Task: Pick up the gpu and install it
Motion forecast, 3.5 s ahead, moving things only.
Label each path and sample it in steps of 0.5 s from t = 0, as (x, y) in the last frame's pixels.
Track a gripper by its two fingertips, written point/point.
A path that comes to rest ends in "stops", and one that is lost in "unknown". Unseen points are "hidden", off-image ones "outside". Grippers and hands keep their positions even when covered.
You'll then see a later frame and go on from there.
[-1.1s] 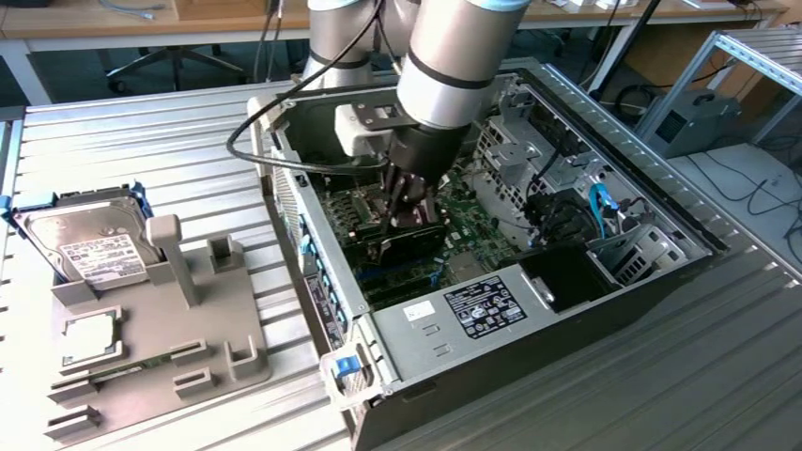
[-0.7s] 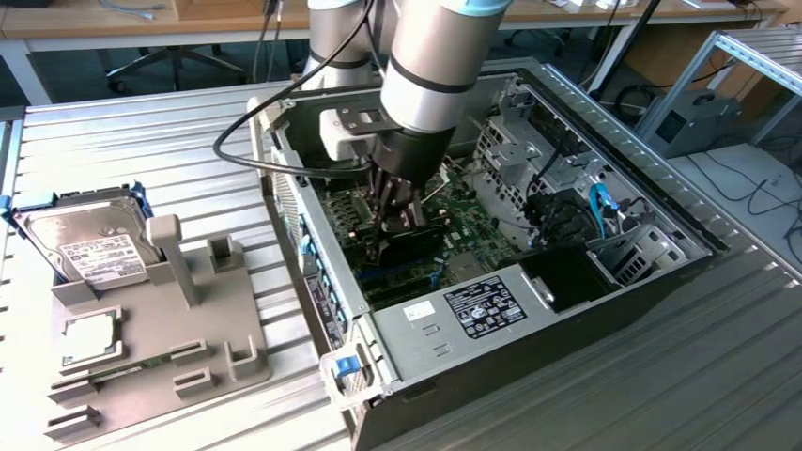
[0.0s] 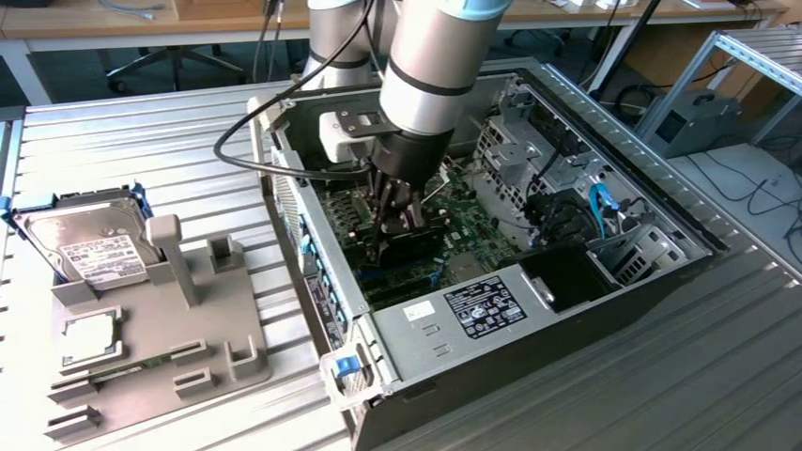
gripper: (380, 237)/(380, 237) (381, 233)/(381, 233) (385, 220)/(385, 220) (395, 217)/(395, 217) (407, 214)/(407, 214) (419, 210)/(419, 211) (425, 208)/(426, 208) (427, 206)/(428, 207)

